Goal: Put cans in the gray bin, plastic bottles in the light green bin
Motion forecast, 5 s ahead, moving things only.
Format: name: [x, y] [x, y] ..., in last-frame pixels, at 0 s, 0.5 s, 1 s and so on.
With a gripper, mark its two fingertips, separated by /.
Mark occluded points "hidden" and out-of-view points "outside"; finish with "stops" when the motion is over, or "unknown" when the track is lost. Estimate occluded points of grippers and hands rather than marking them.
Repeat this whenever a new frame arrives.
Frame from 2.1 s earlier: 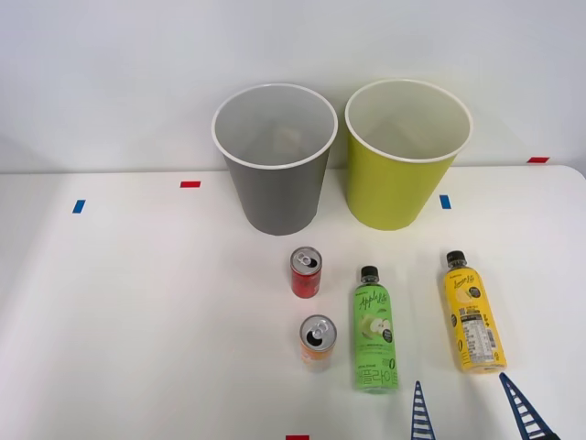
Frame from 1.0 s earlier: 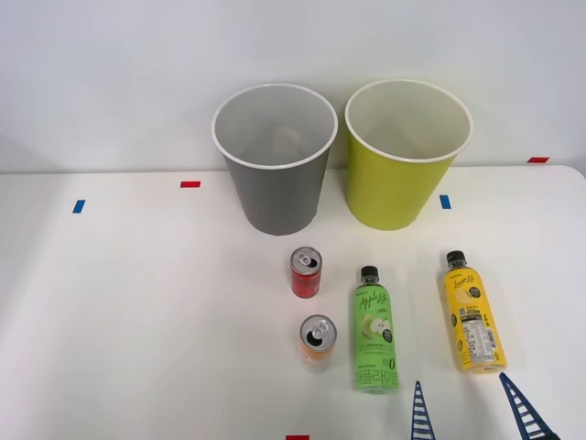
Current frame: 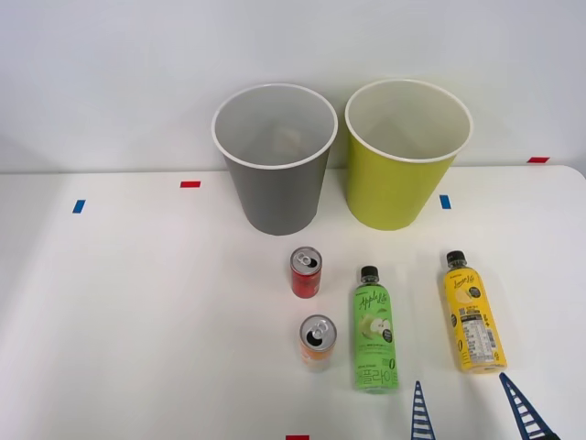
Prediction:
robot's right gripper: [422, 385]/[500, 379] [422, 385]/[500, 379] [422, 385]/[500, 379] [422, 385]/[500, 379] [414, 381]/[490, 376] [427, 338]/[502, 335] [451, 305]/[524, 300] [454, 301]/[522, 295] [465, 299]/[534, 298] [459, 301]/[526, 304] [446, 300]/[508, 303]

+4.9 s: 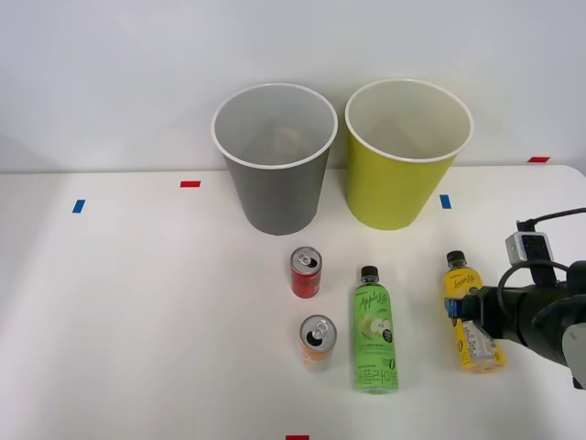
yellow plastic bottle: [472, 315] [472, 315] [472, 315] [472, 315] [472, 315] [473, 315] [479, 316] [482, 317] [474, 315] [472, 294] [473, 261]
robot's right gripper: [449, 301]/[512, 304] [439, 287]/[499, 292] [445, 290]/[508, 295] [447, 294]/[510, 299] [446, 290]/[509, 295] [446, 295]/[508, 300] [442, 293]/[501, 298] [459, 300]/[486, 303] [459, 300]/[468, 301] [450, 275]/[459, 274] [450, 249]/[460, 247]

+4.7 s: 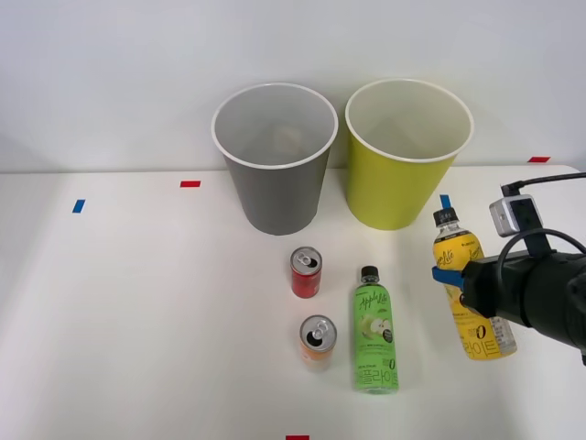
yellow plastic bottle: [472, 288] [474, 237] [491, 173] [510, 107] [521, 48] [484, 32] [448, 42] [425, 77] [413, 117] [402, 158] [397, 167]
robot's right gripper: [447, 266]/[456, 264] [451, 210]/[460, 208] [481, 113]/[490, 113] [516, 33]/[525, 35] outside outside outside outside/[476, 4] [424, 42]/[492, 43] [445, 141]/[518, 130] [470, 225]/[542, 219]

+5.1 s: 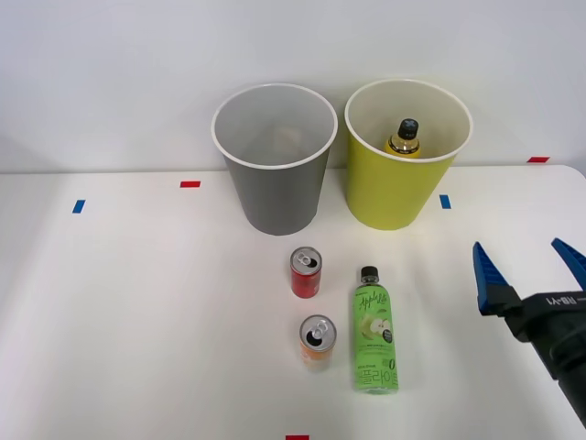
robot's right gripper: [480, 245]/[552, 241] [508, 287]/[583, 296] [514, 297]/outside [509, 303]/outside [487, 320]/[565, 331] [477, 362]/[559, 363] [450, 388]/[531, 386] [443, 399]/[524, 400] stops

